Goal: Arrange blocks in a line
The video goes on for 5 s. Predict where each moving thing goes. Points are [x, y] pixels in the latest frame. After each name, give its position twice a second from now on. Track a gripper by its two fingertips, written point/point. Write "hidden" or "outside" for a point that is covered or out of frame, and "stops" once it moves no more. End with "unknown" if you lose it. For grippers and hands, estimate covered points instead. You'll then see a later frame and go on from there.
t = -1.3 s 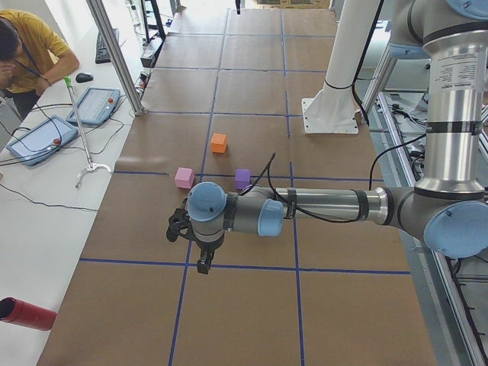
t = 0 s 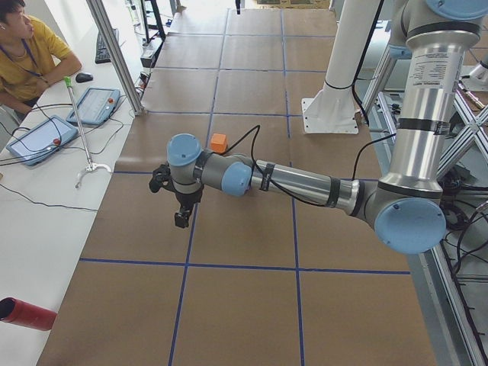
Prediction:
orange cube: [219, 143] [219, 143] [219, 143] [219, 144] [219, 144] [219, 144] [217, 155] [215, 167] [214, 176] stops
left gripper: [181, 226]/[186, 214] [189, 173]/[192, 163] [203, 147]/[206, 139] [212, 144]/[214, 136] [214, 147]/[216, 139] [216, 150]/[218, 142] [215, 161]/[216, 152] [212, 173]/[214, 164] [210, 183]/[213, 173] [208, 191]/[211, 178] [192, 237]/[196, 223]

